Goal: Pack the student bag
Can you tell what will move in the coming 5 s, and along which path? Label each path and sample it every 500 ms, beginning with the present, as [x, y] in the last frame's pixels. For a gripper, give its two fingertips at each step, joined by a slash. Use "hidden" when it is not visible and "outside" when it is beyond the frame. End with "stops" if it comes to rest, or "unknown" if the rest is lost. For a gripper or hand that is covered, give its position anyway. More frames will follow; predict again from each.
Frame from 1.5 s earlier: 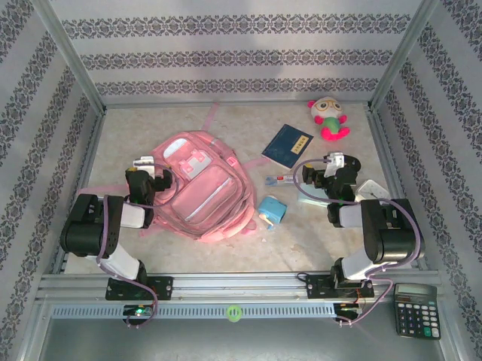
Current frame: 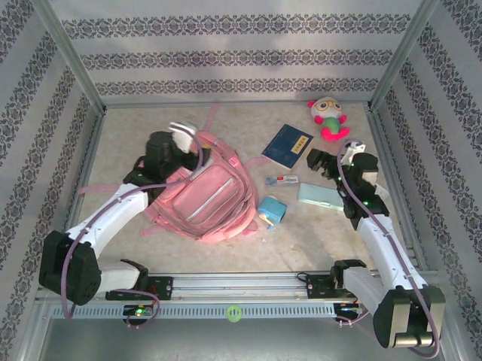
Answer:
pink backpack: [198, 187] [191, 187] [184, 187] [188, 195] [195, 204] [200, 203] [205, 200] [210, 196] [209, 192] [202, 194] [202, 193]
robot's left gripper: [187, 137]/[207, 147] [220, 190]/[234, 204] [211, 196]/[215, 200] [205, 200]/[205, 200] [206, 208]/[206, 208] [207, 207]/[207, 207] [211, 207]/[211, 207] [218, 198]/[220, 203] [210, 180]/[218, 205] [213, 184]/[221, 208] [217, 199]/[217, 200]
robot's right gripper: [313, 150]/[335, 157] [284, 182]/[304, 189] [275, 189]/[295, 195] [266, 189]/[286, 193] [233, 188]/[246, 196] [233, 196]/[246, 206] [235, 205]/[238, 208] [242, 210]/[242, 210] [233, 211]/[233, 211] [229, 212]/[229, 212] [227, 205]/[232, 206]

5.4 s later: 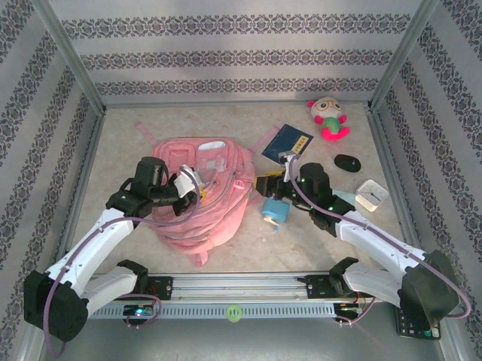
pink backpack: [203, 194] [206, 193] [208, 191] [209, 189] [209, 188] [209, 187] [208, 183] [207, 180] [190, 185] [178, 182] [183, 180]
robot's left gripper: [205, 193]/[205, 193] [205, 190]/[205, 191] [205, 185]/[205, 185] [206, 182]/[206, 183] [205, 181]/[205, 181] [204, 180]/[204, 180] [196, 169]/[196, 170] [204, 171]/[205, 171] [202, 172]/[203, 172] [202, 164]/[202, 164] [211, 170]/[211, 170]
robot's right gripper: [255, 178]/[265, 176] [265, 192]/[269, 182] [260, 193]/[261, 182] [257, 191]/[257, 182] [254, 180]/[257, 171] [257, 174]/[257, 174] [253, 184]/[253, 184] [239, 204]/[239, 204] [233, 190]/[233, 190] [225, 207]/[225, 207] [205, 217]/[209, 217]

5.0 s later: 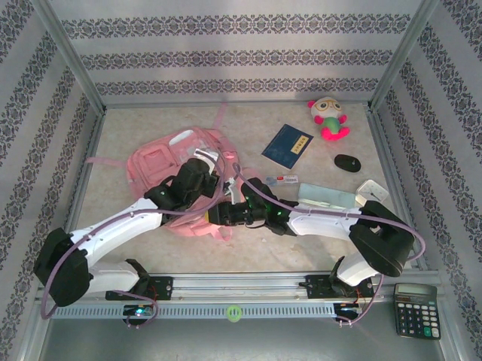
pink backpack: [183, 180] [197, 184] [196, 183] [194, 180] [192, 174] [191, 170] [194, 168] stops
robot's left gripper: [211, 170]/[211, 170] [210, 173]/[210, 173] [207, 171]/[208, 171] [180, 172]/[196, 179] [184, 213]/[194, 211] [194, 216]/[204, 215] [197, 210]/[198, 210] [185, 209]/[185, 209] [190, 206]/[195, 205] [192, 213]/[200, 212] [192, 212]/[192, 212]
robot's right gripper: [205, 217]/[209, 217] [234, 186]/[246, 192] [219, 181]/[223, 184] [215, 169]/[215, 170] [208, 164]/[209, 164] [206, 163]/[206, 163] [204, 163]/[205, 163] [203, 169]/[204, 169] stops

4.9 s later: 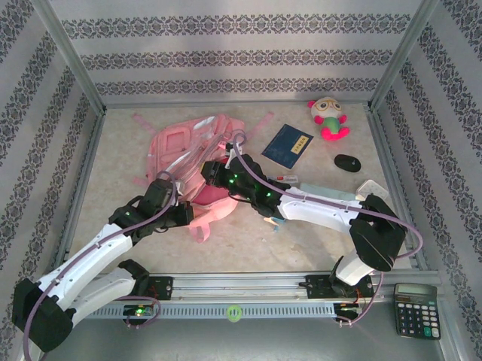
robot's left gripper: [192, 213]/[192, 213] [197, 216]/[197, 216] [181, 210]/[181, 210] [188, 211]/[195, 211] [186, 212]/[196, 214] [193, 207]/[196, 207] [190, 206]/[190, 206] [184, 208]/[184, 208] [195, 211]/[195, 211] [200, 210]/[200, 210] [200, 208]/[204, 206]
robot's right gripper: [202, 166]/[203, 166] [204, 173]/[205, 173] [211, 179]/[211, 179] [214, 179]/[214, 179] [204, 166]/[205, 166] [200, 164]/[201, 164] [201, 168]/[202, 168] [208, 178]/[209, 178] [210, 177]/[210, 177] [201, 191]/[211, 189] [202, 186]/[202, 186]

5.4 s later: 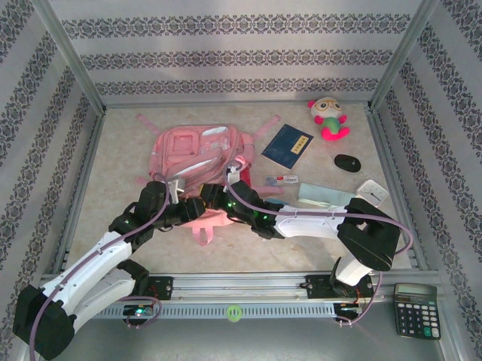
pink backpack: [201, 173] [207, 174] [210, 174] [217, 176] [217, 175] [216, 175] [217, 174] [219, 174] [223, 174] [226, 173] [215, 169]
robot's left gripper: [199, 209]/[206, 206] [195, 208]/[199, 206] [193, 206]/[194, 206] [200, 209]/[200, 209] [200, 212]/[204, 211] [201, 211]/[201, 211] [196, 202]/[196, 202] [193, 205]/[193, 205] [191, 198]/[192, 198] [199, 202]/[199, 202] [208, 205]/[208, 205]
robot's right gripper: [201, 188]/[202, 188] [201, 188]/[201, 188] [203, 187]/[204, 187] [206, 190]/[207, 190] [204, 191]/[204, 191] [200, 182]/[200, 182] [213, 177]/[214, 177] [211, 182]/[211, 182] [225, 176]/[226, 176] [231, 170]/[232, 170] [209, 171]/[220, 170]

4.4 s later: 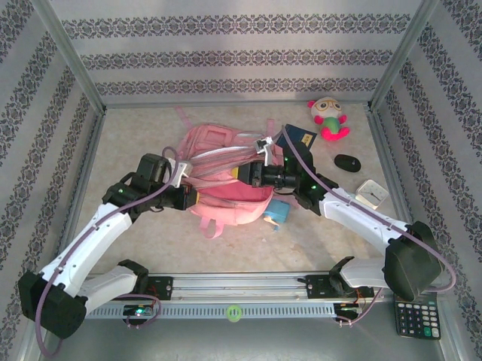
pink backpack: [228, 174] [217, 170] [209, 167] [209, 167] [211, 174] [213, 180] [211, 181] [207, 179] [201, 178] [195, 177] [192, 173]
robot's left gripper: [197, 197]/[197, 197] [206, 207]/[206, 207] [212, 204]/[212, 204] [209, 207]/[209, 207] [188, 202]/[188, 202] [158, 180]/[171, 179] [171, 169]/[186, 188] [188, 170]/[190, 172] [184, 166]/[185, 167] [174, 176]/[175, 177] [182, 175]/[192, 183]
robot's right gripper: [233, 172]/[233, 172] [210, 163]/[220, 163] [210, 186]/[225, 188] [219, 179]/[220, 179] [228, 178]/[228, 178] [219, 178]/[219, 178] [197, 170]/[198, 170] [190, 168]/[194, 169] [276, 162]/[295, 168] [293, 167]/[308, 176] [294, 144]/[307, 154]

